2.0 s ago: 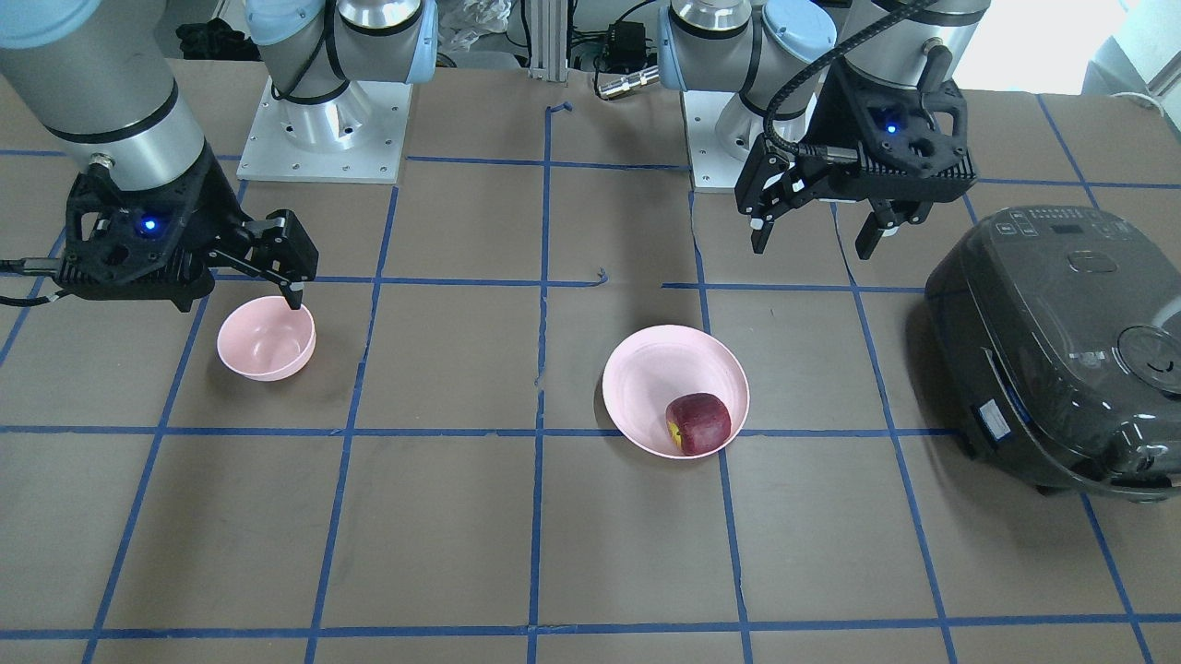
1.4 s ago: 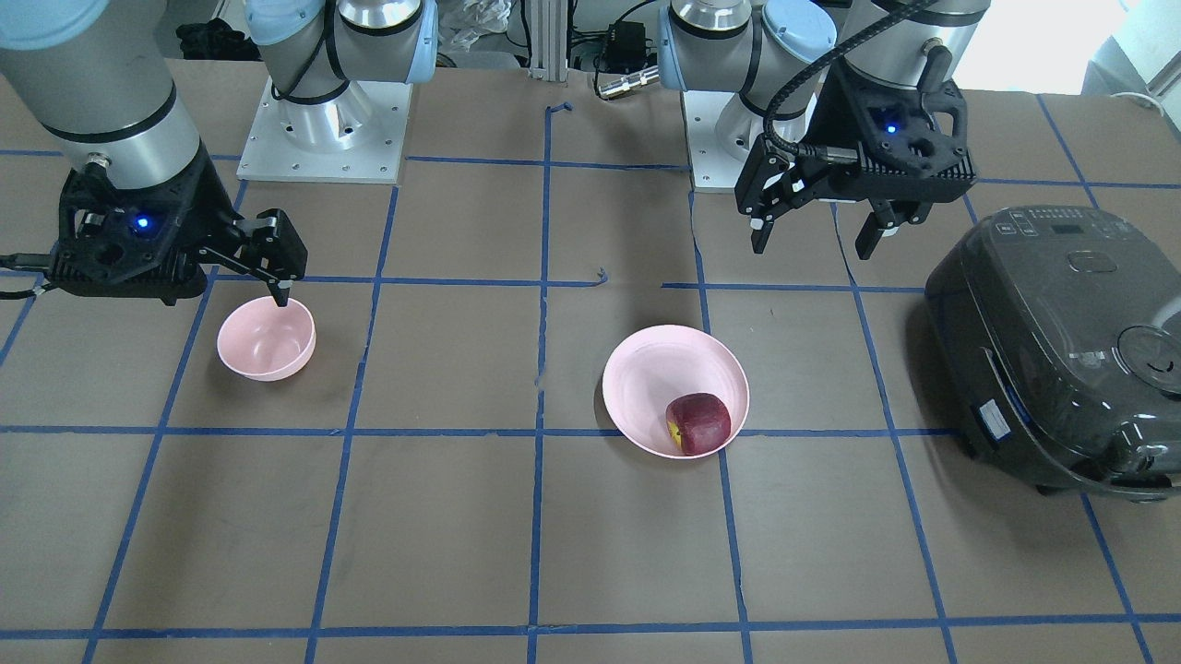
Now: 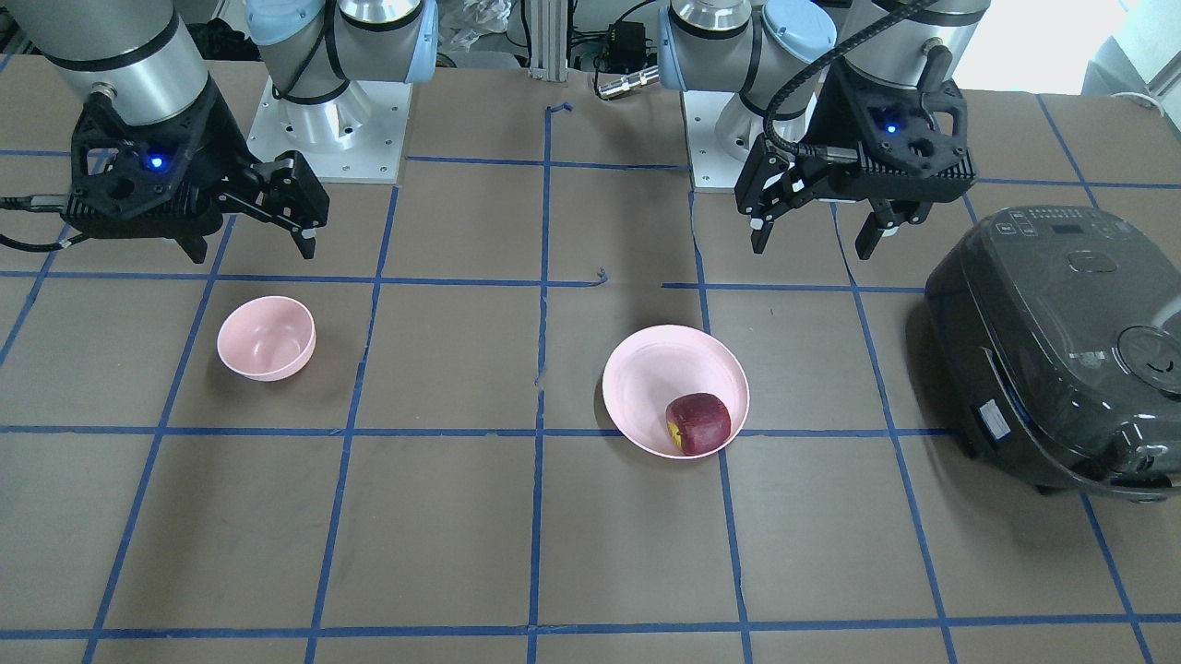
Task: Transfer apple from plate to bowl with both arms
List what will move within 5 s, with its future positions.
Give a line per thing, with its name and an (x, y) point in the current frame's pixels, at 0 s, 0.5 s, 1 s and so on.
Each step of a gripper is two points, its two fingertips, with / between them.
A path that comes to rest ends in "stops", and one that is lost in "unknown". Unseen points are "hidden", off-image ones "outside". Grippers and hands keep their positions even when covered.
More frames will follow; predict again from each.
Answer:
robot's left gripper: (855, 253)/(760, 249) (855, 252)/(760, 248) (855, 252)/(760, 248) (855, 252)/(759, 248) (855, 252)/(759, 248) (855, 256)/(760, 251) (847, 298)/(758, 301) (817, 371)/(740, 389) (770, 415)/(708, 440) (739, 411)/(682, 436) (734, 412)/(678, 436)
robot's right gripper: (307, 251)/(208, 255) (305, 255)/(208, 257) (303, 256)/(205, 258) (302, 256)/(204, 258) (303, 254)/(204, 256) (302, 255)/(203, 257) (300, 256)/(201, 258) (302, 260)/(204, 263) (255, 300)/(164, 307) (236, 341)/(159, 359) (260, 342)/(192, 359)

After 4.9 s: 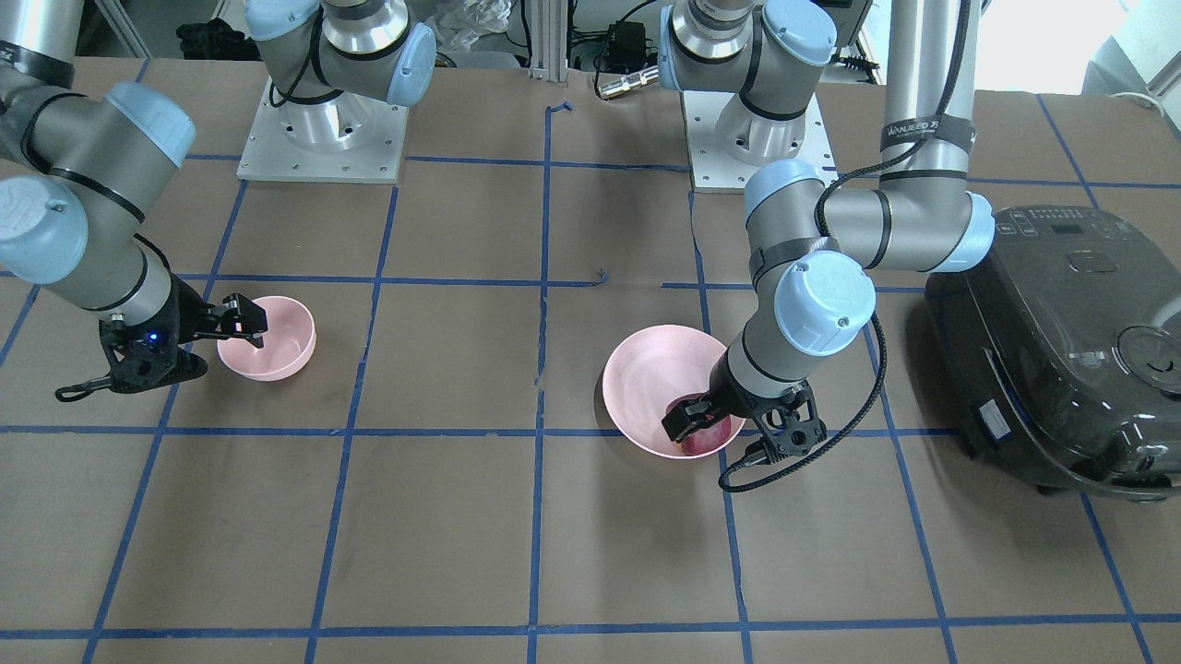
red apple: (697, 422) (702, 426) (707, 429) (729, 417) (755, 400) (710, 385) (646, 370) (583, 356) (496, 346) (467, 356) (447, 368)
small pink bowl: (266, 338) (272, 339) (279, 341) (330, 351) (395, 364) (418, 367) (432, 367) (445, 367) stops
robot's left gripper: (735, 411)/(678, 435) (727, 412)/(674, 436) (722, 415)/(678, 433) (739, 403)/(691, 420) (780, 386)/(726, 401) (749, 377)/(692, 385) (684, 364)/(625, 364) (614, 347)/(555, 346) (527, 340)/(468, 339) (468, 345)/(412, 345) (458, 358)/(404, 358)
robot's right gripper: (258, 341)/(189, 359) (272, 341)/(210, 357) (252, 350)/(242, 352) (257, 370)/(254, 371) (361, 377)/(358, 378) (405, 370)/(403, 371) (419, 364)/(388, 369) (382, 366)/(313, 370) (269, 338)/(186, 332) (231, 312)/(140, 303) (213, 301)/(117, 291)

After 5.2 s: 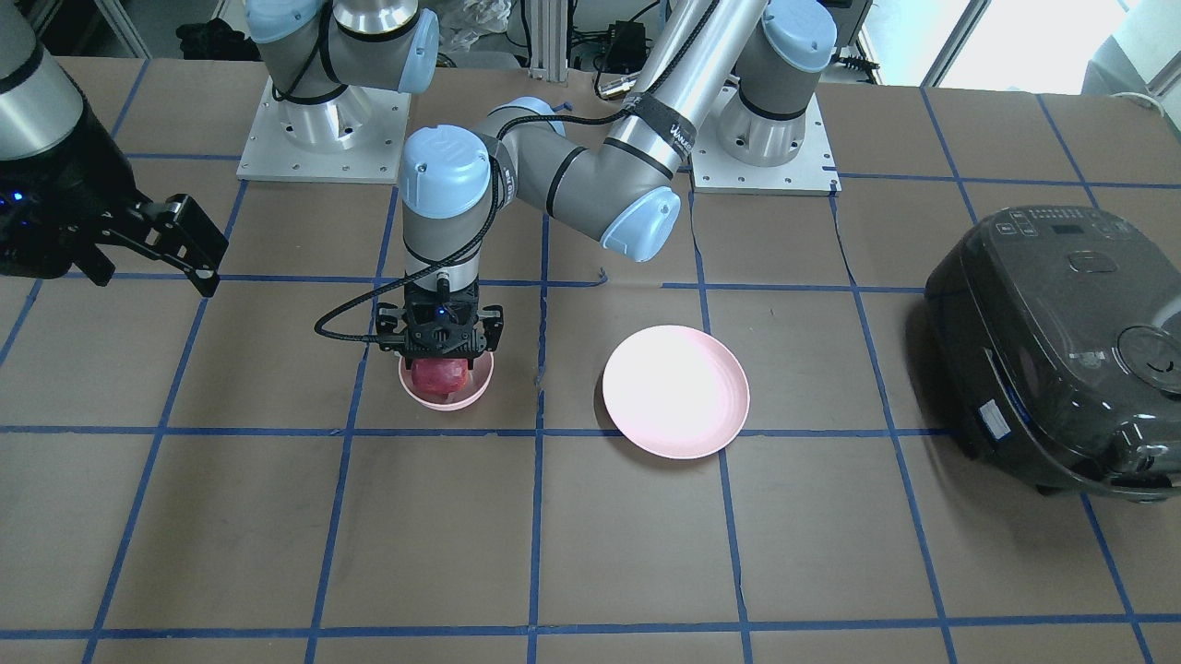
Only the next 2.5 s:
robot's left gripper: (464, 365)/(410, 365) (472, 369)/(416, 367) (503, 370)/(430, 368) (630, 356)/(553, 361) (778, 300)/(693, 303) (842, 242)/(748, 243)
robot's right gripper: (210, 290)/(113, 280) (224, 275)/(127, 268) (224, 271)/(127, 264) (275, 252)/(175, 250) (323, 225)/(226, 225) (349, 222)/(253, 221)

